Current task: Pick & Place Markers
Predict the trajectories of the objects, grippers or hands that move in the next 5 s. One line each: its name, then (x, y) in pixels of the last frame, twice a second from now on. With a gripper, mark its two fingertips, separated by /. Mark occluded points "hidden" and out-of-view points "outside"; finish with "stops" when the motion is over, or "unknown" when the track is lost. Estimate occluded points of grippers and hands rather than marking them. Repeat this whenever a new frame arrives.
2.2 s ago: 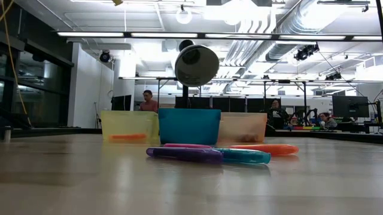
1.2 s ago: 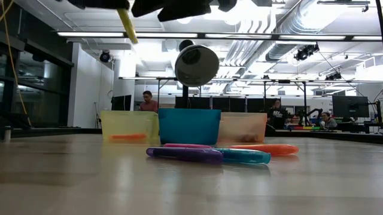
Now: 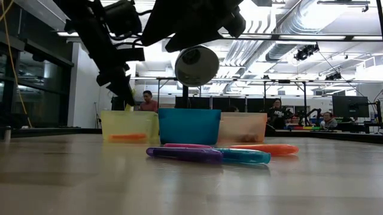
yellow marker: (129, 107) (128, 127) (128, 134) stops
orange marker: (264, 149) (264, 149) (264, 149) (264, 149) (264, 149) (264, 149) (264, 149) (264, 149) (264, 149) (264, 149) (234, 127)
robot's left gripper: (136, 100)/(135, 100) (136, 99)/(135, 102) (132, 98)/(131, 98) (131, 60)/(128, 56) (108, 45)/(100, 42) (87, 50)/(74, 41) (77, 50)/(59, 38) (77, 50)/(59, 39) (75, 53)/(56, 41) (75, 55)/(56, 43) (73, 64)/(54, 53)
robot's right gripper: (145, 43)/(167, 49) (145, 43)/(167, 50) (169, 64)/(186, 62) (192, 84)/(204, 79) (230, 77)/(232, 81) (274, 97)/(263, 100) (254, 111)/(245, 114) (259, 138)/(249, 136) (267, 171)/(256, 163) (266, 176)/(259, 170) (262, 174)/(261, 173)

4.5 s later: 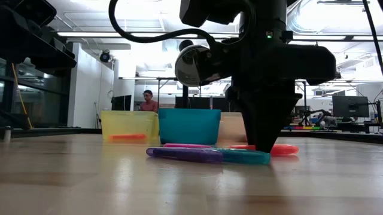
orange marker: (264, 149) (231, 125) (198, 102) (158, 66) (110, 11) (95, 2) (90, 2) stops
robot's left gripper: (75, 55)/(56, 43) (72, 66)/(54, 55) (71, 73)/(53, 61) (76, 46)/(57, 32) (82, 1)/outside outside (84, 2)/outside (87, 4)/outside (99, 5)/outside outside outside
robot's right gripper: (265, 175)/(259, 170) (262, 174)/(261, 172) (232, 131)/(232, 131) (145, 61)/(146, 62) outside outside outside outside outside outside outside

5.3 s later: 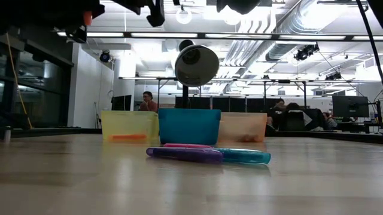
orange marker: (87, 4) (97, 19) (119, 63) (127, 84) (128, 104) (128, 125) (128, 137) stops
robot's left gripper: outside (113, 22)/(112, 20) (130, 68)/(131, 66) (134, 89)/(135, 88) (139, 112)/(141, 111) (139, 114)/(143, 112) (140, 79)/(142, 75) (129, 36)/(127, 29) outside outside (57, 2)/outside
robot's right gripper: outside outside/(169, 2) (174, 3)/outside (170, 16)/(193, 15) (165, 35)/(188, 35) (162, 45)/(184, 46) (150, 77)/(171, 82) (168, 93)/(189, 102) (167, 105)/(191, 116) (169, 134)/(193, 135) (173, 153)/(198, 150)

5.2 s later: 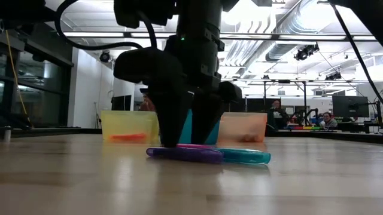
pink marker: (191, 148) (195, 148) (200, 148) (165, 125) (117, 65) (94, 12) hidden hidden hidden hidden hidden
robot's left gripper: (57, 4)/outside (56, 5)/outside (56, 5)/outside (56, 6)/outside (57, 4)/outside outside outside outside outside outside outside
robot's right gripper: (177, 154)/(200, 150) (195, 155)/(200, 154) (199, 153)/(200, 153) (163, 131)/(164, 130) (105, 66)/(107, 66) outside outside outside outside outside outside

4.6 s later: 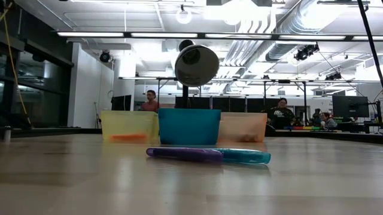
pink marker: hidden hidden hidden (101, 17) (122, 54) (127, 89) (128, 105) (129, 130) (129, 135) stops
robot's left gripper: outside outside outside outside (136, 45)/(136, 44) (137, 76)/(137, 76) (140, 98)/(140, 98) (142, 110)/(142, 111) (142, 114)/(141, 115) (133, 108)/(132, 109) (139, 73)/(139, 72)
robot's right gripper: outside outside outside outside outside outside/(144, 6) outside/(145, 6) outside/(147, 9) (121, 1)/(147, 11) (127, 9)/(153, 18) (175, 55)/(194, 58)

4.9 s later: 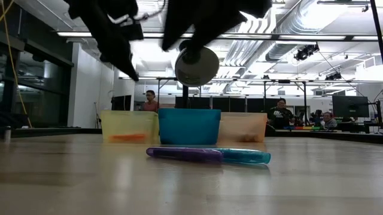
teal marker: (232, 155) (232, 155) (232, 155) (232, 155) (232, 155) (232, 155) (232, 155) (233, 155) (228, 147) (212, 129) (162, 75)
robot's left gripper: (139, 78)/(138, 78) (134, 34)/(131, 31) outside outside outside outside outside outside outside outside outside
robot's right gripper: (164, 47)/(185, 51) (207, 92)/(220, 92) (204, 116)/(217, 114) (210, 128)/(223, 124) (214, 155)/(226, 145) (209, 157)/(224, 150) (211, 167)/(223, 162) (229, 195)/(234, 191) (238, 193)/(239, 191) (199, 128)/(201, 127) (138, 87)/(140, 87)

